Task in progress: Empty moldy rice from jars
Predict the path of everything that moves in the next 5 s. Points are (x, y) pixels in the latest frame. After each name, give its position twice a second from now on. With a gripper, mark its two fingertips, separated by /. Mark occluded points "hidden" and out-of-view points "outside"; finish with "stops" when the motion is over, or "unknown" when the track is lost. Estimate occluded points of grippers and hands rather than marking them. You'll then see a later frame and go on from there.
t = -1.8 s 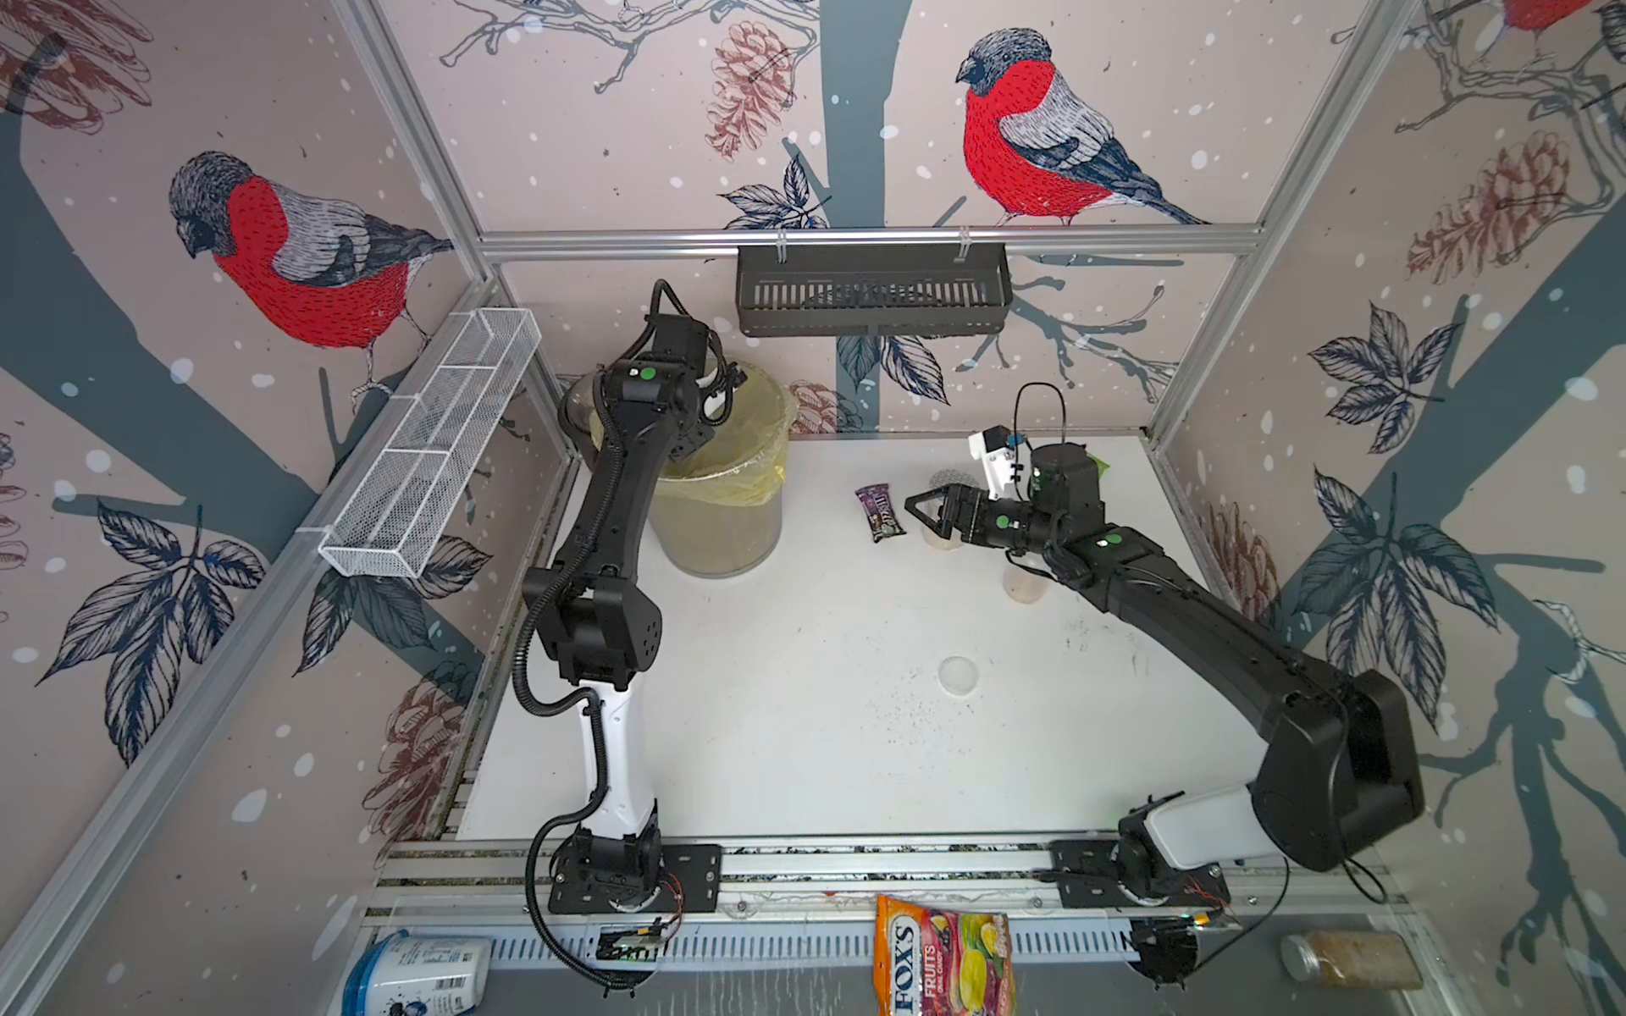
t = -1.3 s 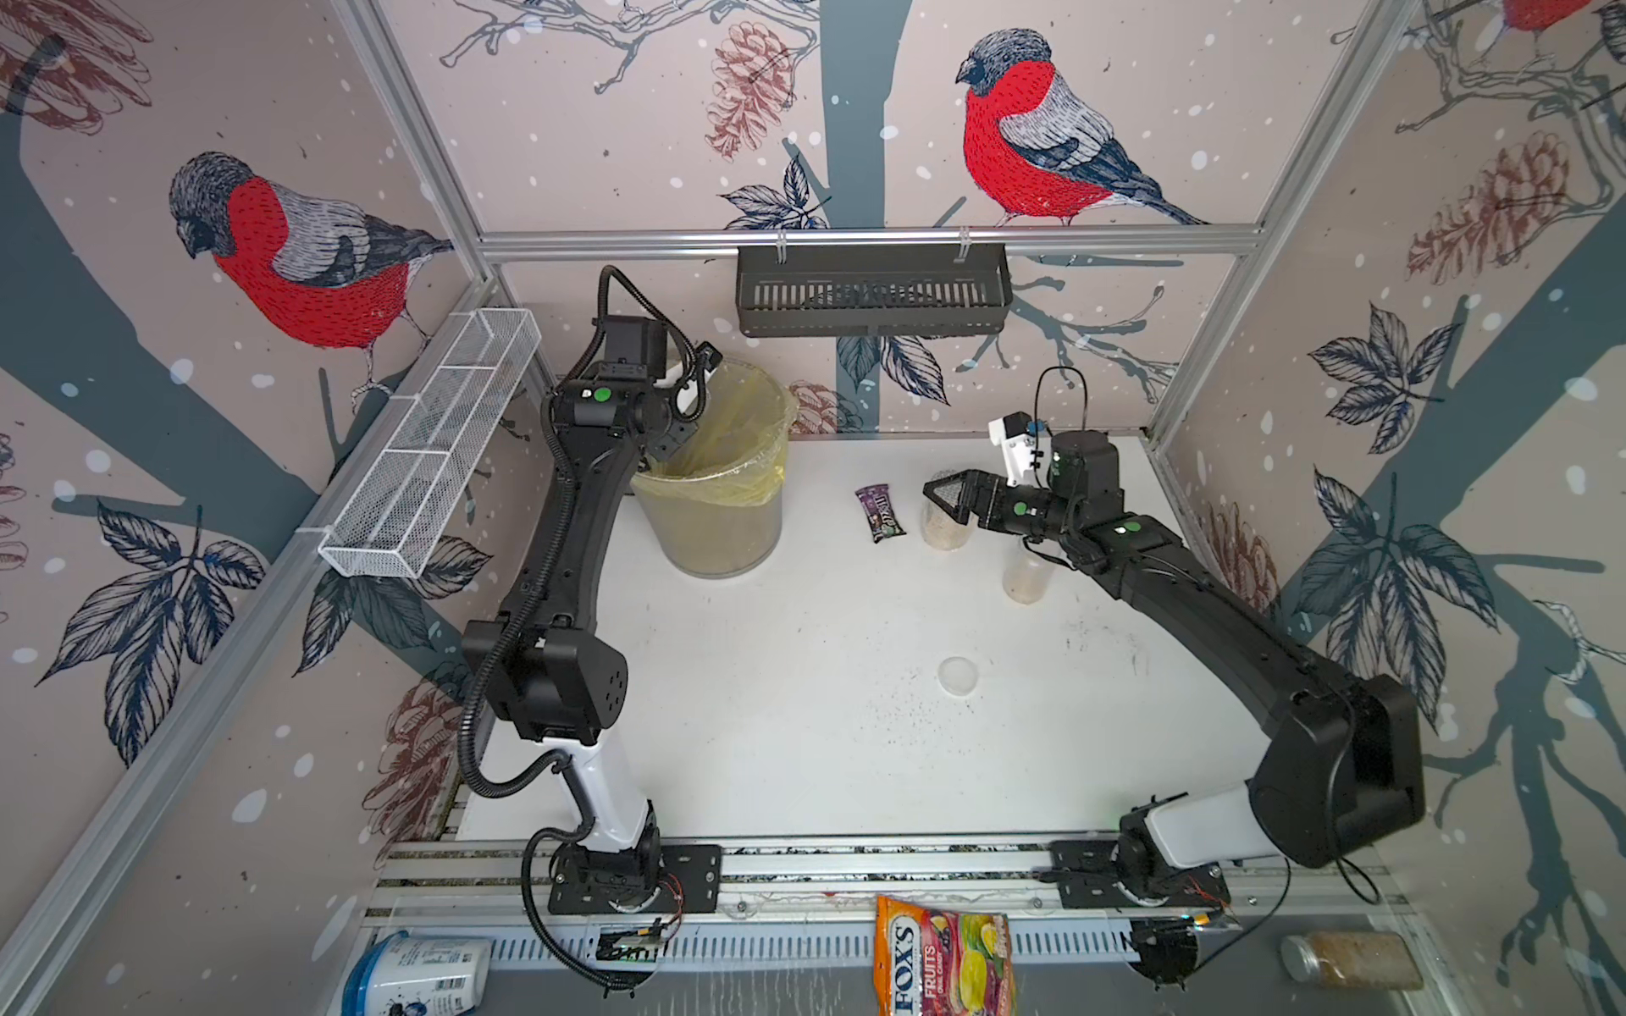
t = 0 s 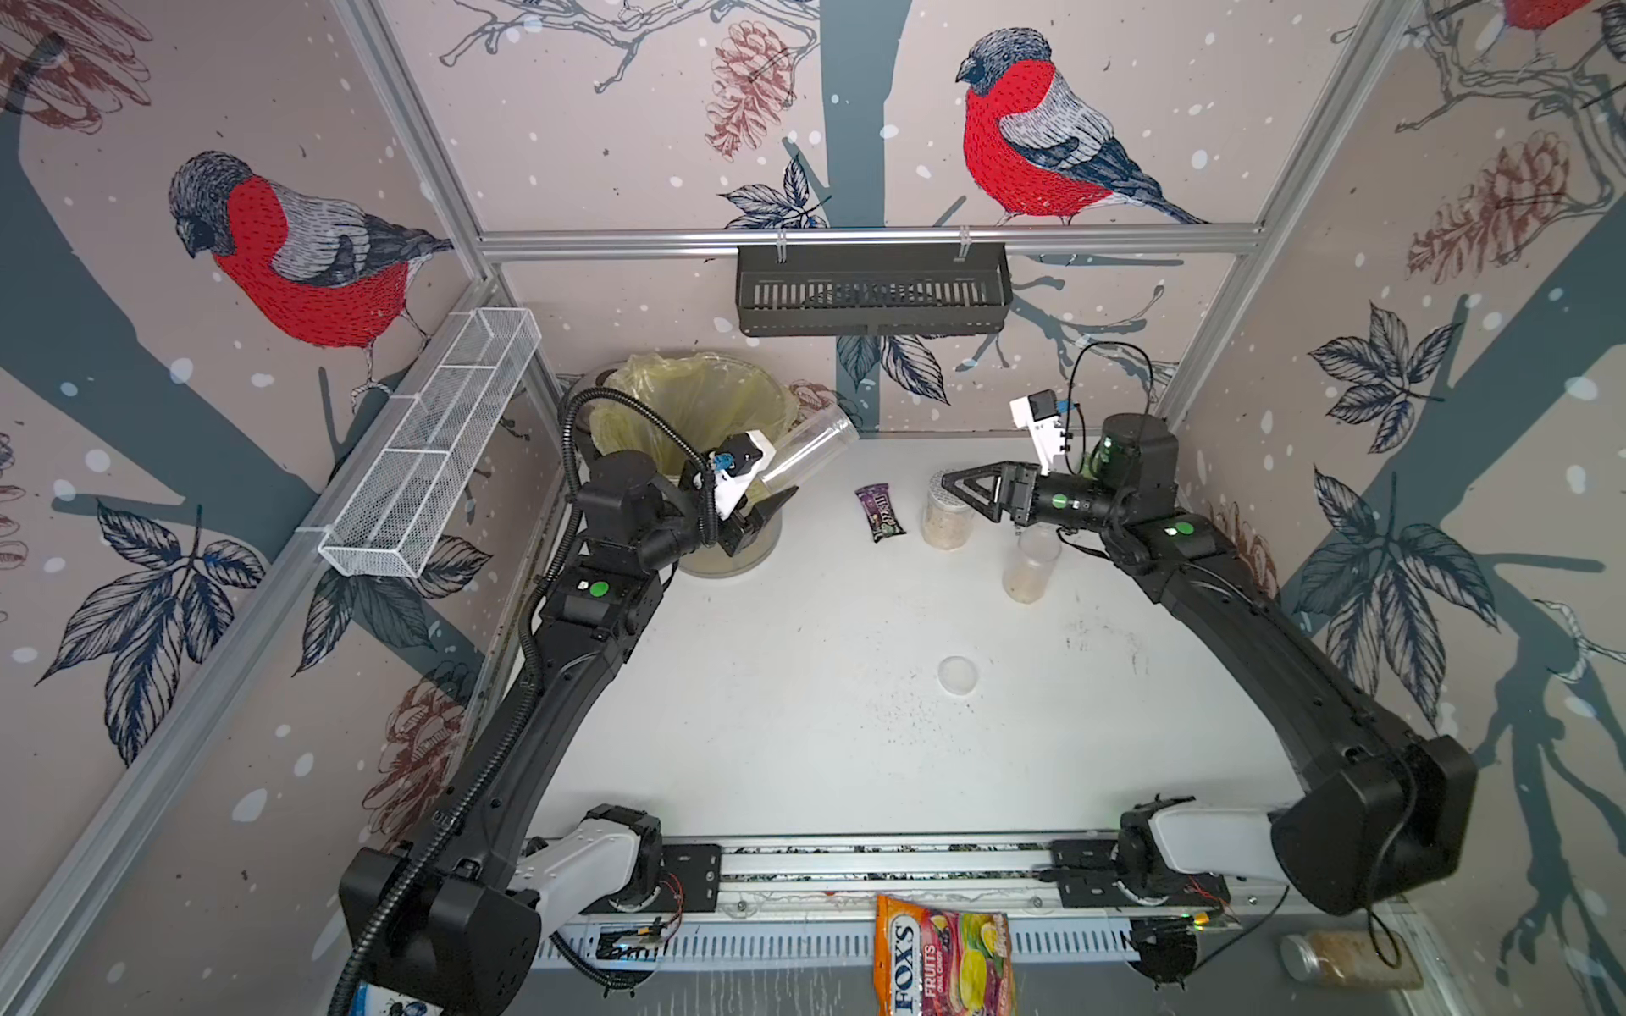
empty clear plastic jar: (803, 450) (866, 511) (875, 515) (877, 520) (882, 527) (902, 537) (955, 566) (1014, 628) (1019, 655) (1010, 669) (1008, 672)
robot's left gripper: (767, 453)/(795, 488) (838, 504)/(856, 542) (850, 503)/(866, 542) (855, 511)/(870, 550) (856, 521)/(870, 558) (853, 495)/(877, 559) (843, 506)/(870, 569) (824, 521)/(862, 566) (824, 531)/(865, 564) stops
robot's right gripper: (945, 480)/(965, 479) (934, 475)/(949, 469) (908, 503)/(924, 497) (903, 511)/(909, 507) (899, 520)/(902, 518) (915, 534)/(917, 533) (955, 561)/(958, 560) (1005, 628)/(1010, 628) (1008, 660)/(1012, 661) (1001, 668)/(1005, 668) (993, 668)/(1006, 668)

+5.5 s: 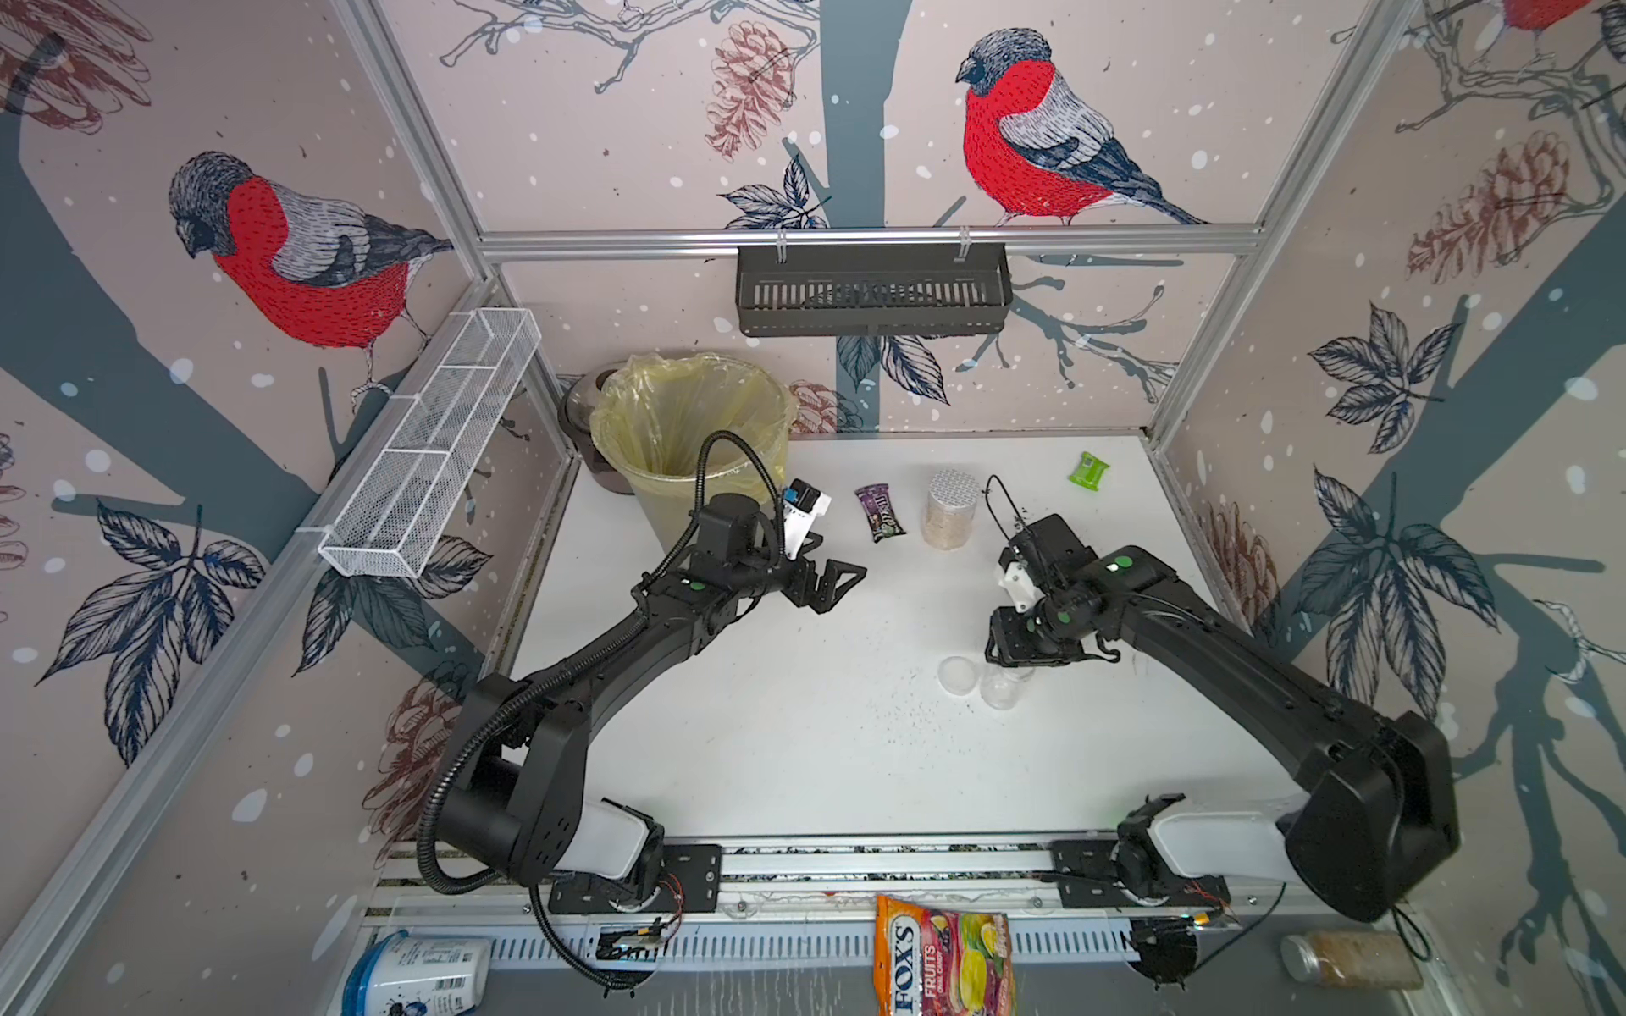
slim clear jar with rice: (1029, 564) (1029, 564) (1029, 564) (1029, 564) (1029, 564) (1029, 564) (1027, 564) (1024, 564) (1021, 558) (958, 558) (904, 567)
robot's left gripper: (823, 540)/(864, 572) (817, 538)/(861, 566) (804, 516)/(855, 528) (837, 526)/(893, 547) (852, 536)/(903, 561) (850, 526)/(903, 552) (812, 509)/(872, 532) (804, 510)/(864, 531) (811, 529)/(867, 557) (837, 523)/(888, 560) (863, 551)/(904, 599)
robot's right gripper: (987, 657)/(1016, 657) (986, 613)/(1039, 613) (1025, 509)/(1095, 524) (1082, 501)/(1155, 526) (1054, 542)/(1123, 557) (1015, 548)/(1079, 555) (1008, 552)/(1062, 556) (1008, 553)/(1050, 556) (1010, 553)/(1050, 556) (951, 538)/(990, 535) (892, 554)/(929, 546)

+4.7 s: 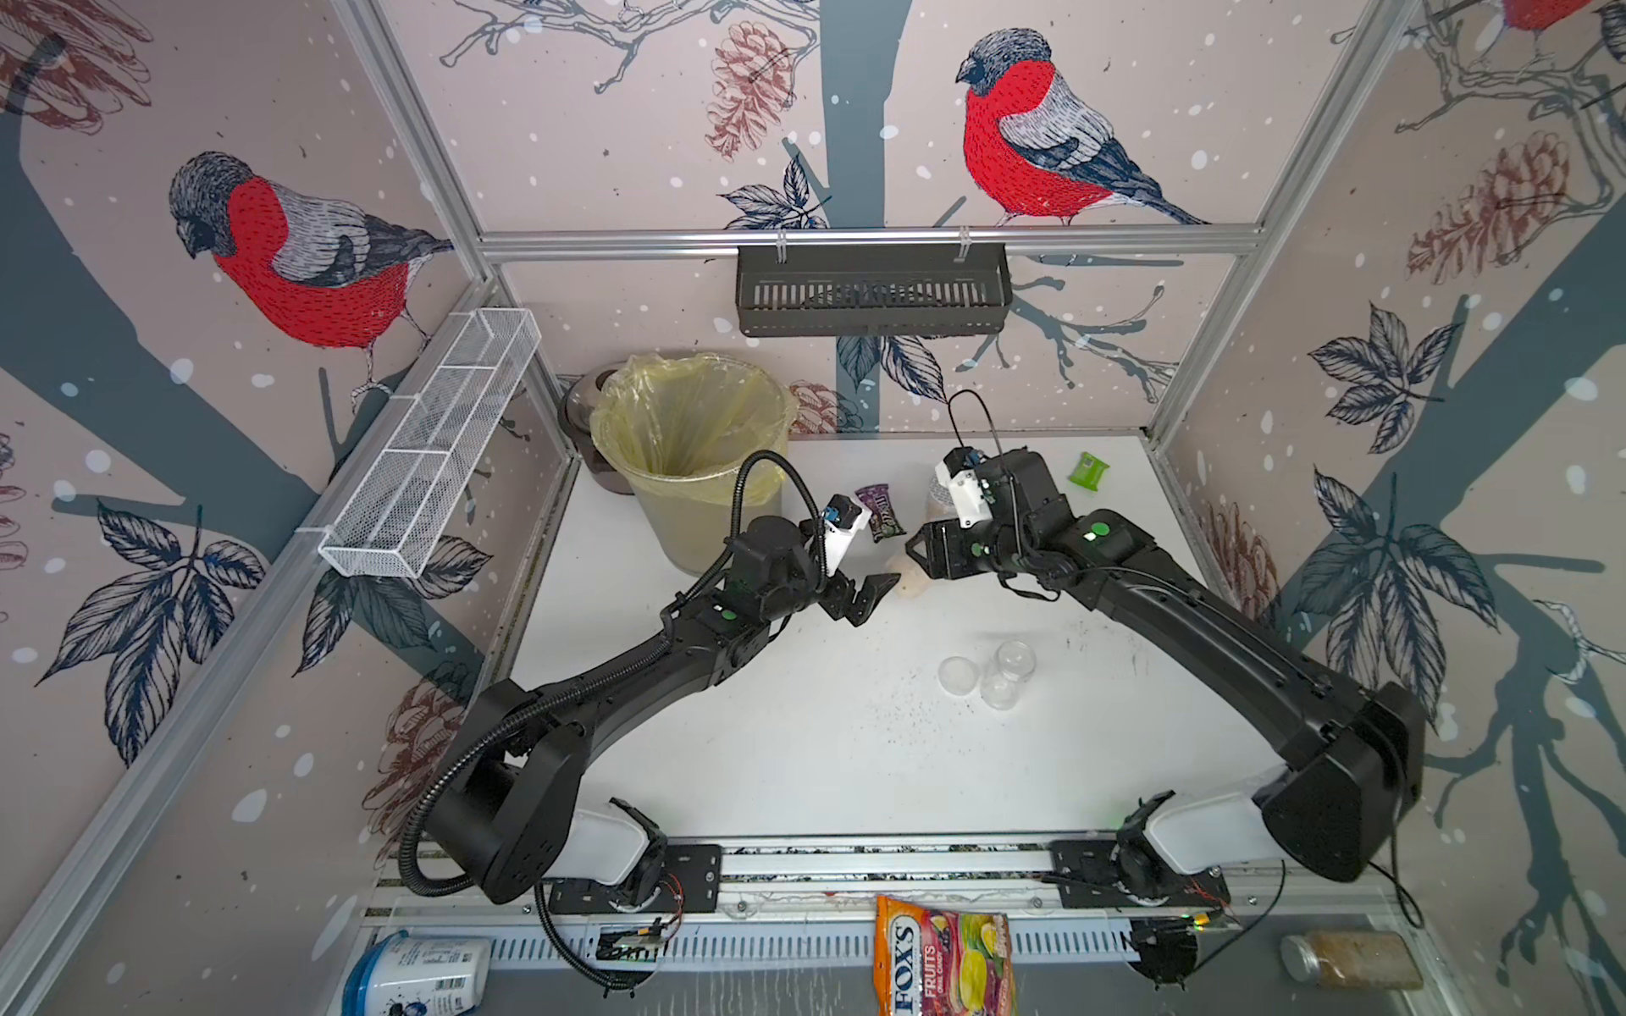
slim clear jar with rice: (917, 561) (896, 571) (886, 571) (884, 574) (884, 574) (882, 570) (876, 561) (864, 561) stops
robot's left gripper: (852, 534)/(898, 576) (865, 558)/(904, 606) (866, 562)/(903, 614) (870, 565)/(900, 610) (876, 570)/(897, 601) (870, 565)/(893, 598) (859, 567)/(884, 598) (830, 563)/(859, 593) stops
robot's right gripper: (911, 547)/(948, 541) (890, 553)/(926, 546) (881, 555)/(915, 549) (878, 558)/(912, 552) (879, 558)/(912, 552) (875, 553)/(914, 546) (888, 549)/(935, 542) (930, 513)/(970, 529) (869, 538)/(915, 551) stops

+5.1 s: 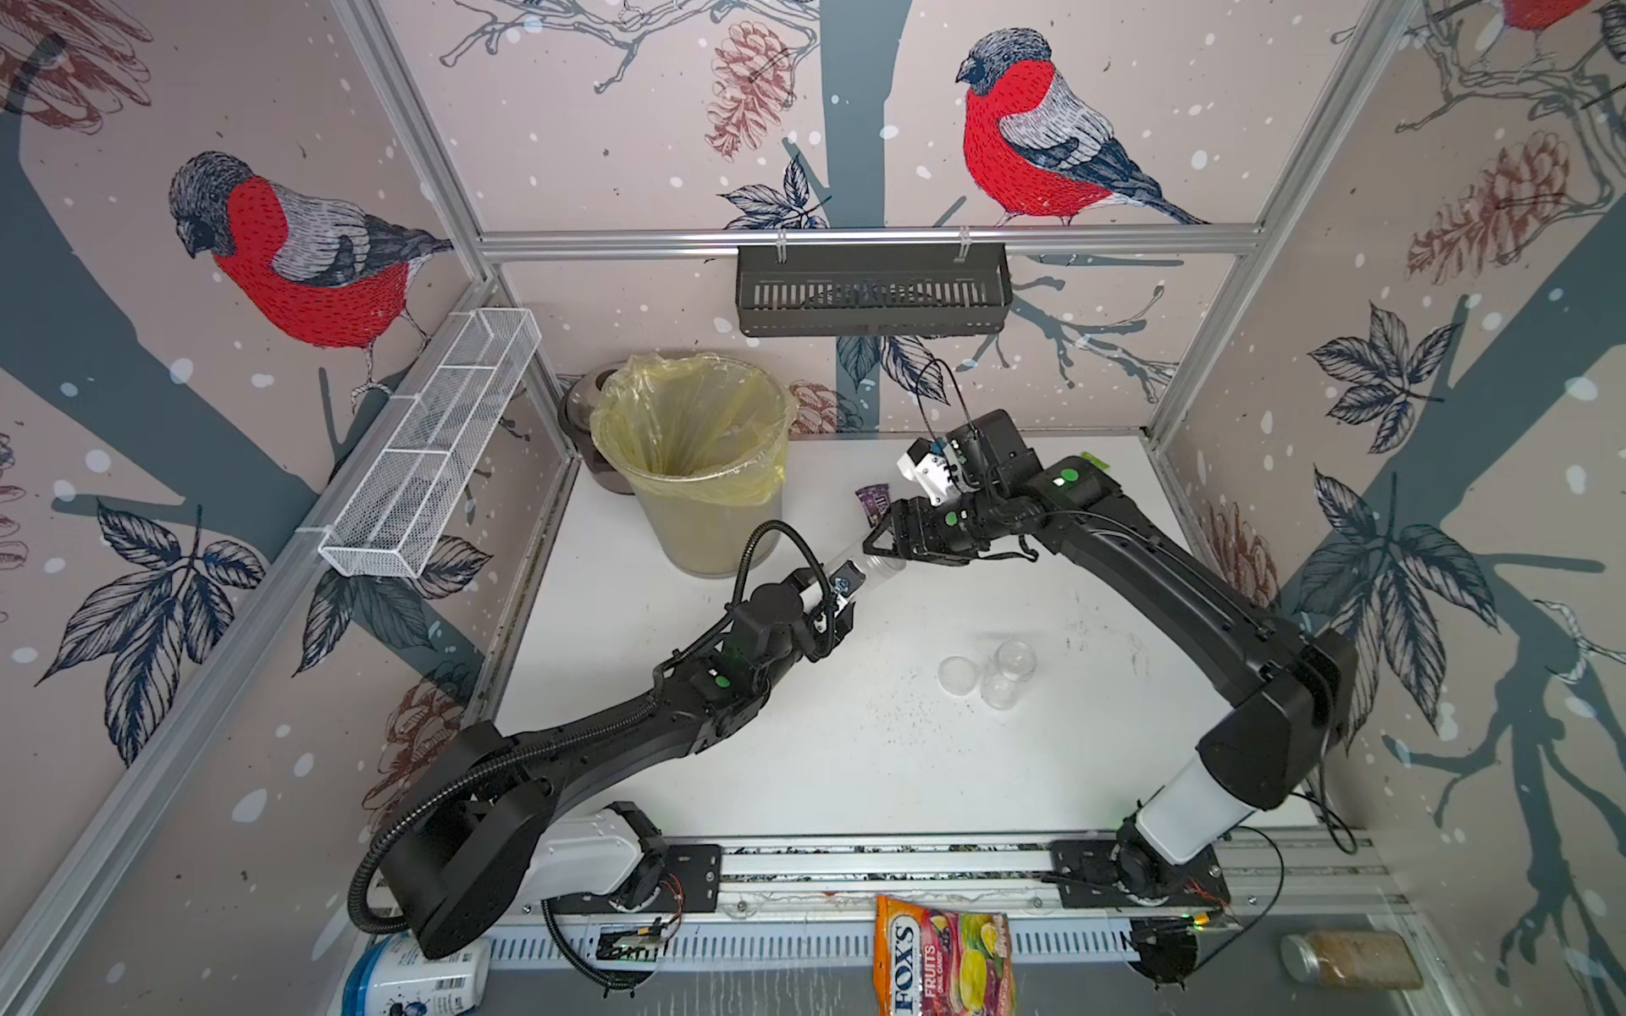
robot's right gripper: (865, 548)/(902, 554) (867, 552)/(899, 555) (871, 569)/(896, 555) (881, 589)/(891, 555) (883, 594)/(887, 557) (892, 604)/(898, 543) (904, 551)/(936, 512) (864, 527)/(915, 532) (862, 546)/(913, 554) (853, 554)/(898, 560) (858, 558)/(897, 559)

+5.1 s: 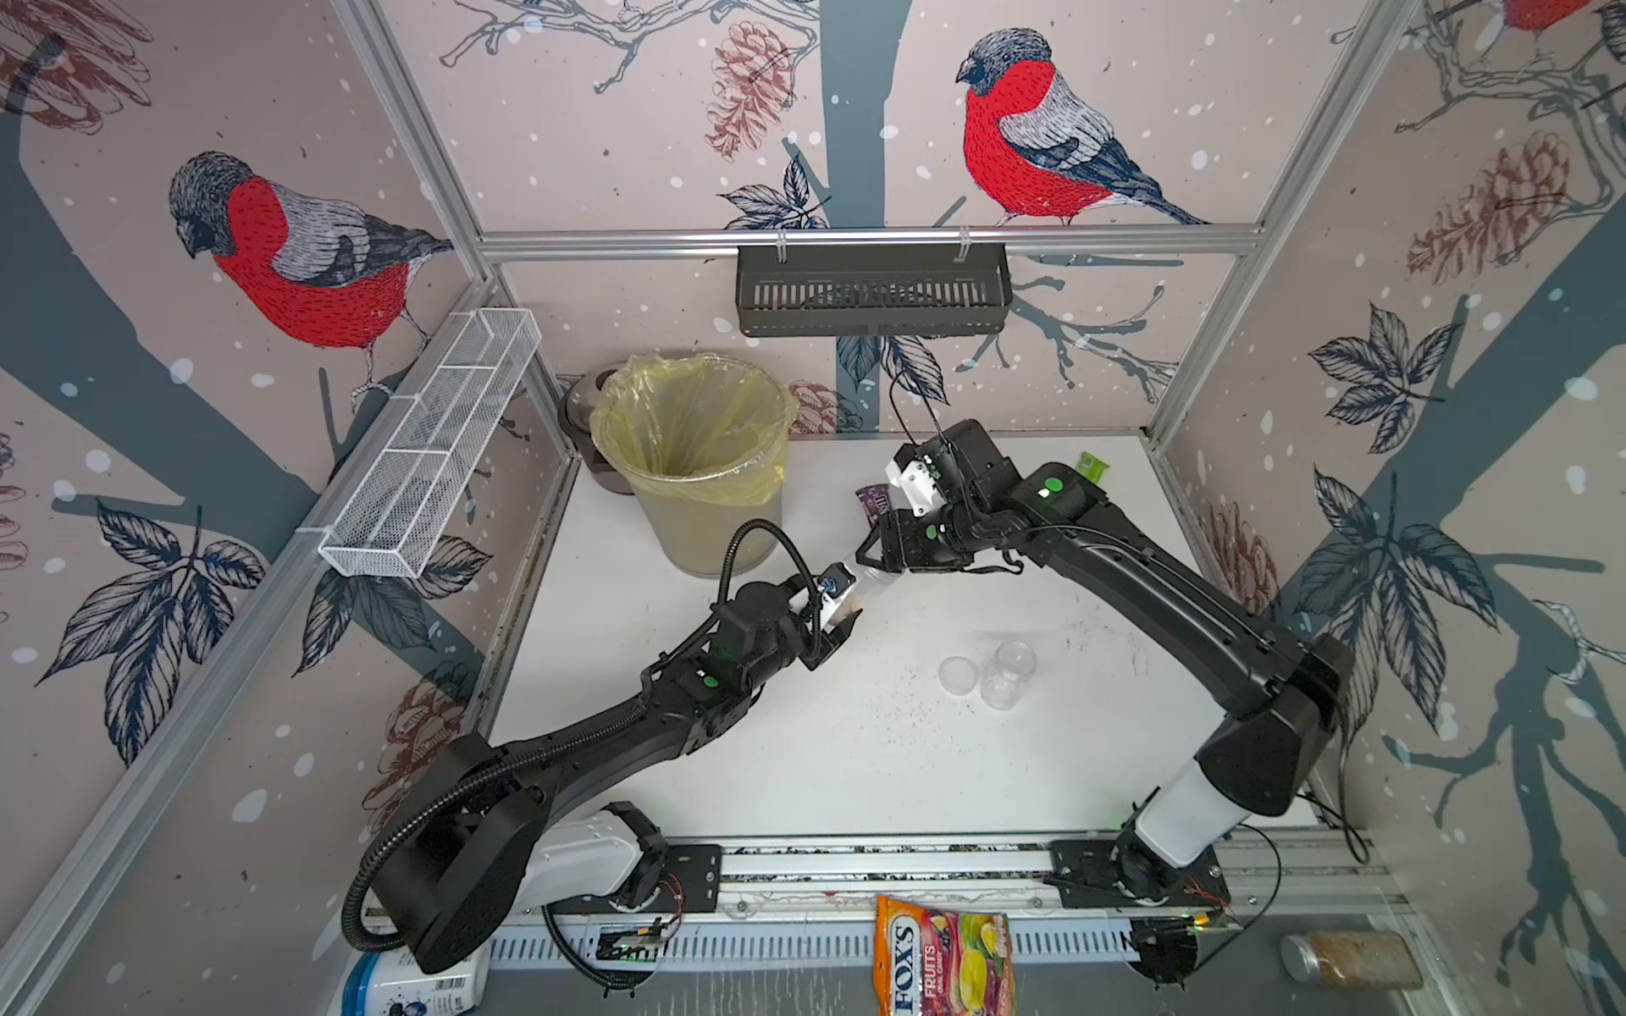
robot's right gripper: (861, 558)/(895, 558) (855, 572)/(880, 552) (874, 579)/(879, 542) (870, 584)/(872, 542) (873, 591)/(880, 528) (900, 544)/(937, 510) (882, 512)/(930, 529) (849, 541)/(902, 555) (841, 539)/(890, 545) stops

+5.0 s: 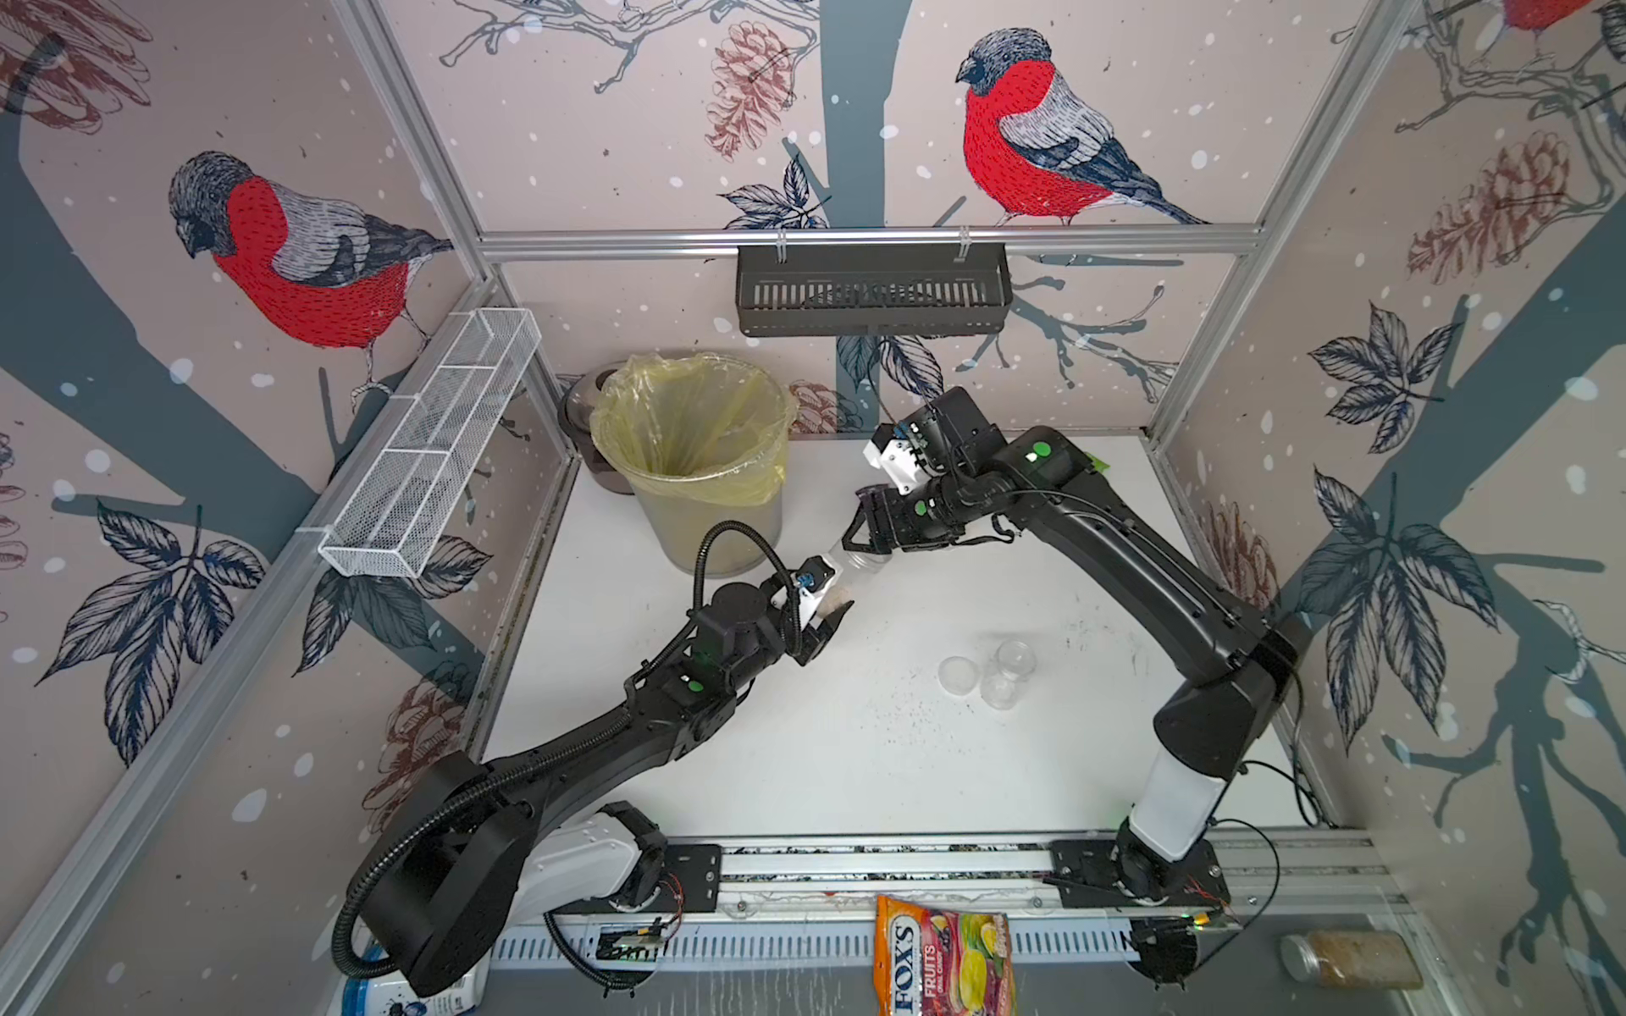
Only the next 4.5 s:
robot's right gripper: (847, 543)/(883, 540) (858, 548)/(885, 533) (868, 553)/(884, 528) (869, 559)/(882, 531) (866, 582)/(877, 553) (868, 583)/(880, 549) (875, 571)/(900, 524) (942, 528)/(996, 511) (911, 525)/(956, 535) (856, 528)/(908, 549)

